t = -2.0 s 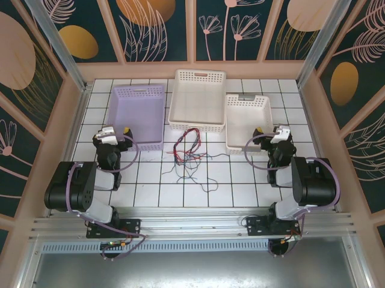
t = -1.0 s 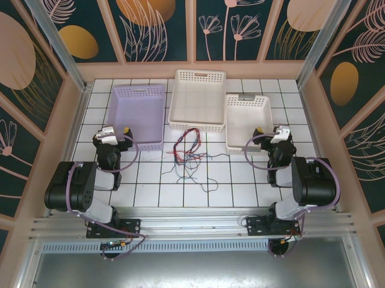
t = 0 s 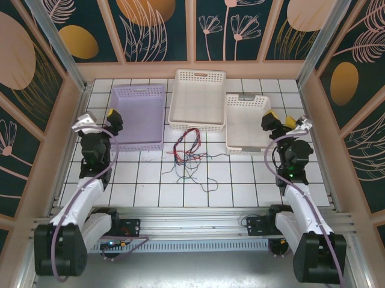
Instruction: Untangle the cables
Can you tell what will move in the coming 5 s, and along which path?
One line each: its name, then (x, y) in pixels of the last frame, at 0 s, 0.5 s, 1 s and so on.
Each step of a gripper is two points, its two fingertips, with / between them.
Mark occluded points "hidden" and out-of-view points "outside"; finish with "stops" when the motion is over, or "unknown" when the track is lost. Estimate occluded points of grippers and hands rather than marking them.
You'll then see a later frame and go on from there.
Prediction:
robot's left gripper: (91, 120)/(111, 110) (104, 126)/(121, 115) (109, 132)/(126, 122) (114, 133)/(132, 125) (117, 134)/(135, 127) (122, 135)/(140, 128) (138, 135)/(153, 132) (159, 146)/(172, 146) (170, 148)/(181, 149) (173, 153)/(175, 153) (174, 155)/(179, 157)
robot's right gripper: (270, 111)/(287, 117) (198, 131)/(216, 128) (191, 148)/(205, 145) (193, 142)/(205, 141) (196, 139)/(202, 139) (200, 142)/(200, 142) (198, 134)/(198, 134) (193, 131)/(194, 131) (189, 135)/(190, 135) stops

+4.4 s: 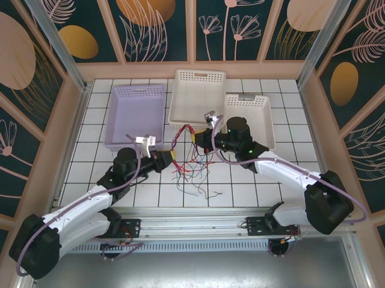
red cable: (188, 152) (188, 152) (188, 152) (186, 152) (185, 153) (189, 156) (191, 155) (191, 151) (194, 144) stops
blue cable: (189, 161) (189, 161) (189, 160) (187, 160) (187, 161) (192, 163) (193, 162) (193, 159) (196, 154) stops
black cable: (194, 165) (194, 165) (194, 165) (193, 165) (194, 166) (198, 166) (199, 165) (199, 162) (201, 154) stops
robot's left gripper: (172, 152)/(175, 152) (174, 154)/(179, 156) (177, 157)/(177, 157) (175, 155)/(175, 155) (175, 150)/(175, 150) (184, 155)/(184, 155) (183, 154)/(183, 154) (183, 152)/(183, 152) (184, 154)/(186, 155) (181, 162)/(187, 167) (181, 154)/(185, 157)
robot's right gripper: (192, 135)/(192, 135) (192, 136)/(192, 136) (191, 137)/(191, 137) (199, 128)/(199, 128) (192, 136)/(200, 130) (176, 140)/(183, 137) (181, 137)/(188, 134) (175, 141)/(183, 139) (181, 136)/(181, 135) (185, 133)/(185, 133) (183, 138)/(184, 138)

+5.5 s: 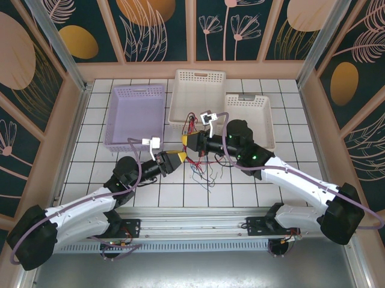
red cable: (193, 142) (193, 144) (185, 145) (184, 147) (185, 148) (186, 146) (184, 148) stops
blue cable: (196, 153) (195, 154) (187, 156) (186, 158) (186, 158) (188, 157) (185, 158) (182, 160) (184, 163) stops
black cable: (200, 152) (200, 152) (192, 153) (192, 155) (192, 155) (192, 154) (191, 156) (189, 159) stops
robot's left gripper: (184, 153)/(186, 154) (186, 154)/(186, 154) (181, 155)/(181, 155) (182, 155)/(182, 155) (182, 155)/(182, 155) (181, 156)/(181, 156) (180, 156)/(180, 156) (177, 159)/(177, 159) (180, 161)/(180, 161) (182, 158)/(182, 158) (181, 156)/(181, 156)
robot's right gripper: (183, 138)/(183, 138) (182, 138)/(182, 138) (182, 146)/(188, 141) (186, 154)/(191, 151) (183, 154)/(186, 152) (183, 152)/(184, 151) (187, 151)/(187, 151) (214, 138)/(214, 138) (193, 157)/(198, 152) (183, 159)/(187, 156) (182, 156)/(185, 153)

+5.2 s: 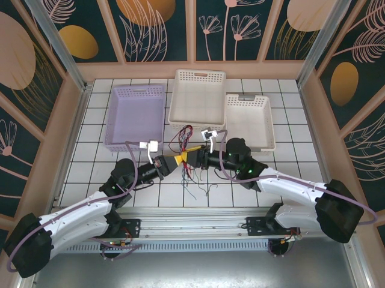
red cable: (185, 150) (189, 154) (187, 151) (204, 148) (209, 150) (200, 154) (199, 155) (198, 158) (195, 160) (196, 163) (198, 164)
blue cable: (186, 161) (189, 164) (187, 161) (204, 159) (209, 161) (200, 166) (197, 166) (193, 167) (189, 170) (190, 172) (192, 173)
black cable: (191, 160) (194, 163) (192, 160) (208, 158) (212, 159) (204, 163) (202, 164) (200, 166) (197, 168) (199, 170) (202, 171)
robot's left gripper: (182, 157)/(182, 157) (184, 160)/(184, 160) (184, 160)/(184, 160) (180, 160)/(180, 160) (180, 161)/(183, 163) (196, 162)/(200, 166) (197, 164)/(199, 165) (195, 165)/(195, 165) (188, 166)/(188, 166) stops
robot's right gripper: (182, 154)/(185, 151) (183, 152)/(186, 150) (186, 154)/(186, 153) (199, 151)/(199, 151) (208, 148)/(208, 148) (198, 157)/(198, 157) (197, 156)/(198, 156) (198, 157)/(198, 157) (202, 156)/(202, 156) (196, 161)/(198, 158) (192, 163)/(192, 162)

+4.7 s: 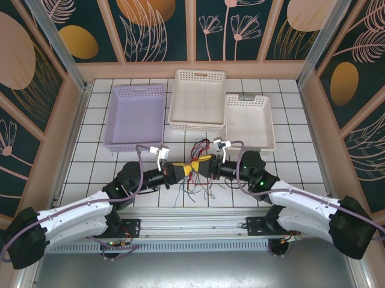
red cable: (198, 164) (198, 164) (187, 152) (197, 156) (217, 149) (216, 148) (202, 153) (197, 157) (194, 158) (192, 160) (197, 161)
blue cable: (192, 173) (192, 173) (193, 172) (193, 163) (209, 153) (207, 153) (198, 161) (197, 166) (192, 167) (190, 169) (195, 167)
black cable: (202, 171) (202, 170) (197, 168) (198, 165) (213, 157) (213, 155) (203, 160) (199, 163) (197, 164) (196, 165) (199, 165)
robot's left gripper: (190, 167)/(190, 167) (189, 167)/(189, 167) (182, 169)/(182, 169) (170, 162)/(170, 162) (142, 149)/(142, 149) (167, 163)/(175, 168) (185, 160)/(193, 167) (184, 157)/(189, 160) (175, 155)/(175, 155) (171, 157)/(171, 157) (175, 160)/(175, 160)
robot's right gripper: (193, 163)/(194, 161) (193, 162)/(193, 162) (200, 161)/(200, 161) (219, 148)/(219, 148) (245, 143)/(245, 143) (229, 144)/(229, 144) (217, 151)/(217, 151) (215, 154)/(215, 154) (220, 151)/(220, 151) (222, 148)/(222, 148) (224, 148)/(226, 148)

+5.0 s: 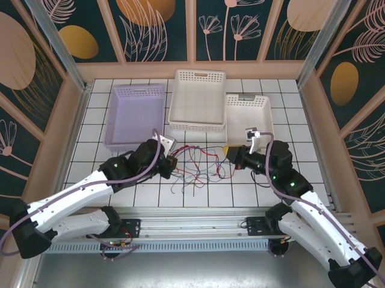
red cable: (197, 161) (200, 154) (203, 149) (205, 146) (205, 152) (204, 158) (203, 164) (198, 166) (198, 172) (200, 173) (201, 163)
blue cable: (194, 167) (197, 165) (199, 161) (201, 158) (200, 164) (200, 169) (199, 175) (194, 176) (192, 181) (190, 182) (188, 176)
black cable: (199, 166) (203, 161) (206, 157) (210, 153) (206, 159) (202, 164) (199, 170) (195, 173) (195, 178) (196, 180) (191, 178)
robot's left gripper: (175, 159)/(175, 159) (188, 152)/(188, 152) (194, 148)/(194, 148) (196, 148)/(196, 148) (187, 147)/(196, 149) (178, 155)/(191, 158) (186, 163)/(195, 166) (174, 156)/(188, 159) (176, 155)/(191, 160) (186, 154)/(190, 155) (183, 148)/(183, 148)
robot's right gripper: (224, 148)/(225, 148) (216, 154)/(220, 152) (196, 169)/(203, 165) (195, 160)/(203, 157) (205, 155)/(205, 155) (208, 152)/(208, 152) (203, 152)/(203, 152) (203, 156)/(203, 155) (203, 158)/(203, 158) (202, 160)/(202, 160) (212, 152)/(212, 152)

